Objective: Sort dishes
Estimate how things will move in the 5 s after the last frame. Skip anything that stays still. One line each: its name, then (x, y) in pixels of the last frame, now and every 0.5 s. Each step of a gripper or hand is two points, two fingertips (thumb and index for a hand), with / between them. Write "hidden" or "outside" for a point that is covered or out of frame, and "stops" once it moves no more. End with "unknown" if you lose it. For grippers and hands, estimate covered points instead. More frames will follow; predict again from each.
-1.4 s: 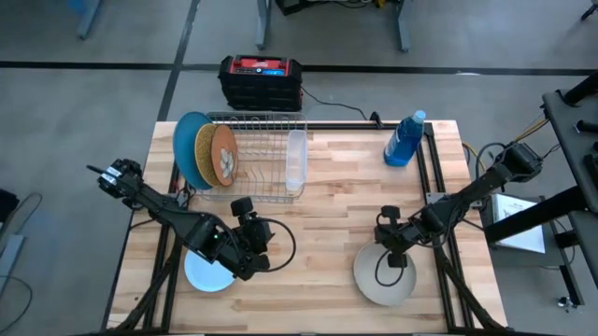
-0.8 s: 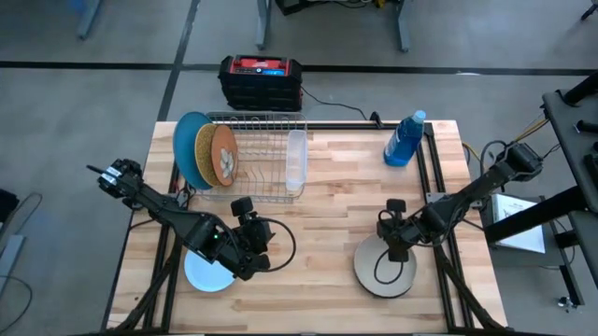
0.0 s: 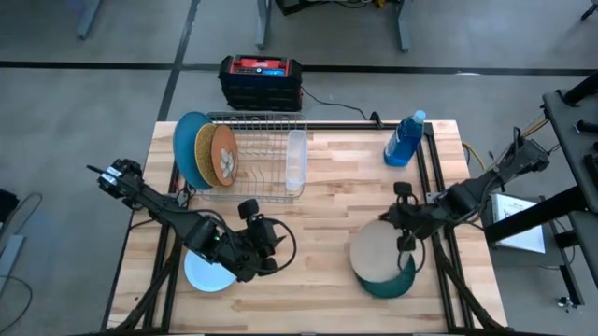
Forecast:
off-white plate: (380, 251) (356, 239) (332, 227) (316, 218) (313, 211) (303, 203) (278, 183) (247, 152) (234, 138) (238, 140) (242, 141)
robot's left gripper: (281, 223)/(285, 236) (289, 221)/(295, 235) (295, 224)/(301, 241) (296, 220)/(303, 233) (296, 215)/(297, 217) (286, 199)/(287, 200) (258, 181)/(259, 182) (227, 158)/(229, 159) (215, 148)/(217, 148) (228, 157)/(229, 157) (233, 153)/(234, 153)
robot's right gripper: (379, 218)/(379, 218) (355, 197)/(355, 197) (339, 196)/(339, 196) (330, 200)/(330, 200) (329, 200)/(330, 199) (338, 187)/(346, 177) (357, 173)/(367, 165) (371, 165)/(380, 158) (369, 167)/(375, 162) stops

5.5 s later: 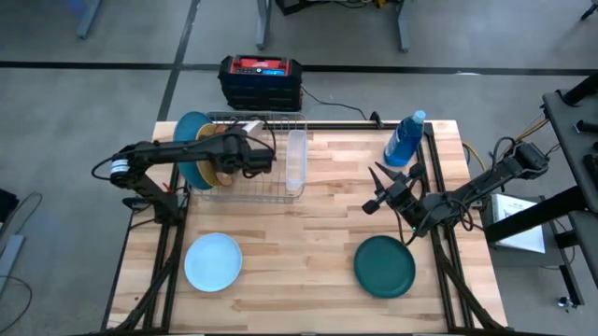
off-white plate: (246, 143) (245, 144) (254, 153) (263, 162) (269, 178) (278, 204) (287, 214) (251, 154) (238, 139) (242, 138) (248, 135)
robot's left gripper: (228, 150)/(230, 151) (229, 145)/(231, 146) (229, 151)/(230, 151) (235, 149)/(236, 150) (251, 166)/(252, 167) (274, 203)/(274, 203) (279, 217)/(279, 217) (228, 138)/(229, 139) (213, 150)/(214, 150) (224, 144)/(225, 144) (228, 144)/(230, 144)
robot's right gripper: (369, 167)/(374, 163) (370, 167)/(374, 163) (369, 167)/(373, 164) (362, 173)/(366, 169) (344, 205)/(345, 197) (343, 212)/(343, 196) (342, 209)/(343, 193) (341, 206)/(343, 190) (336, 172)/(340, 159) (303, 144)/(302, 132) (279, 126)/(278, 112)

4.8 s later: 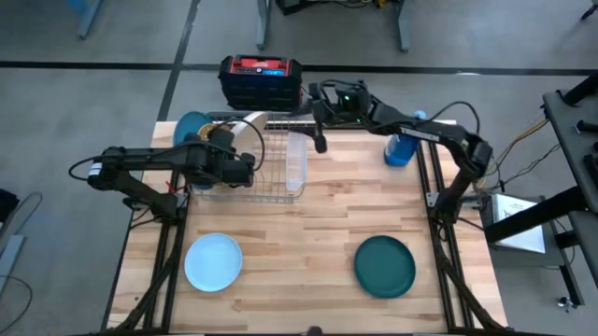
off-white plate: (245, 135) (252, 133) (256, 133) (262, 128) (260, 129) (249, 137) (246, 143) (245, 147) (244, 153) (249, 163) (251, 178)
human hand: outside outside outside outside (282, 319)/(281, 317) (265, 309)/(258, 324) (261, 308)/(254, 323) (261, 309)/(254, 323) (262, 309)/(253, 323) (268, 307)/(258, 320) (270, 307)/(260, 320)
robot's left gripper: (226, 143)/(227, 144) (233, 145)/(234, 145) (234, 145)/(240, 148) (225, 142)/(238, 154) (193, 113)/(207, 127) (174, 106)/(189, 117) (173, 109)/(187, 121) (176, 111)/(189, 123) stops
robot's right gripper: (288, 130)/(287, 118) (270, 123)/(268, 110) (260, 126)/(260, 123) (265, 112)/(265, 111) (265, 110)/(265, 110) (247, 134)/(247, 134) (245, 138)/(245, 138) (244, 144)/(244, 144) (246, 147)/(244, 145) (244, 144)/(242, 141) (244, 142)/(242, 139)

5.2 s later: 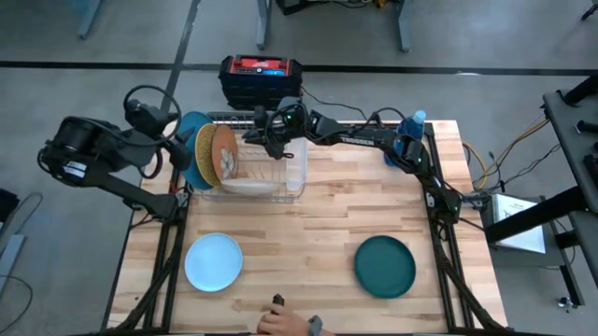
off-white plate: (250, 186) (250, 186) (250, 186) (250, 186) (249, 184) (247, 178) (243, 151) (236, 130) (235, 139) (232, 142) (230, 144)
robot's left gripper: (182, 115)/(195, 127) (187, 118)/(200, 131) (192, 120)/(205, 133) (201, 123)/(213, 137) (212, 122)/(222, 139) (210, 112)/(221, 130) (188, 92)/(202, 109) (173, 78)/(188, 96) stops
robot's right gripper: (244, 141)/(242, 138) (265, 150)/(262, 142) (266, 182)/(261, 170) (255, 190)/(254, 178) (249, 188)/(249, 182) (246, 182)/(246, 182) (244, 163)/(244, 163) (238, 141)/(238, 141) (239, 144)/(239, 144) (233, 145)/(233, 145) (228, 150)/(228, 150)

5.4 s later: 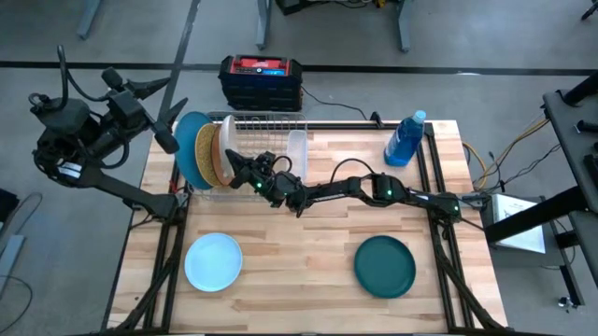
off-white plate: (228, 147) (229, 150) (230, 156) (232, 157) stops
robot's left gripper: (173, 80)/(188, 98) (173, 80)/(188, 98) (173, 80)/(189, 98) (174, 80)/(189, 99) (177, 82)/(192, 100) (180, 83)/(195, 101) (186, 85)/(201, 103) (186, 87)/(200, 105) (218, 138)/(222, 157) (233, 159)/(235, 179) (240, 177)/(242, 196)
robot's right gripper: (228, 149)/(228, 149) (230, 149)/(230, 149) (229, 153)/(230, 152) (226, 153)/(232, 152) (221, 147)/(231, 142) (219, 148)/(234, 141) (222, 148)/(239, 139) (223, 145)/(241, 133) (248, 153)/(261, 132) (303, 178)/(313, 155) (349, 225)/(359, 206)

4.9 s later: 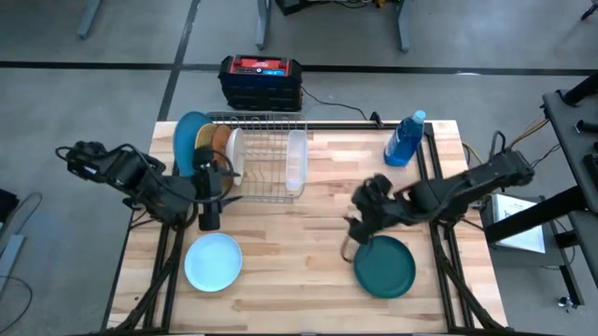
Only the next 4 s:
dark green plate: (384, 267) (384, 267) (384, 267) (383, 266) (383, 262) (376, 232) (363, 188) (323, 173) (265, 177)
robot's left gripper: (240, 175)/(242, 194) (244, 184)/(246, 203) (246, 184)/(248, 203) (245, 184)/(247, 203) (245, 182)/(247, 201) (240, 171)/(243, 190) (227, 161)/(230, 180) (209, 147)/(213, 167) (198, 142)/(203, 161)
robot's right gripper: (342, 215)/(352, 194) (366, 263)/(371, 241) (371, 292)/(377, 269) (372, 301)/(378, 280) (373, 292)/(374, 287) (370, 273)/(370, 273) (354, 216)/(354, 216) (302, 223)/(302, 223) (285, 232)/(285, 232)

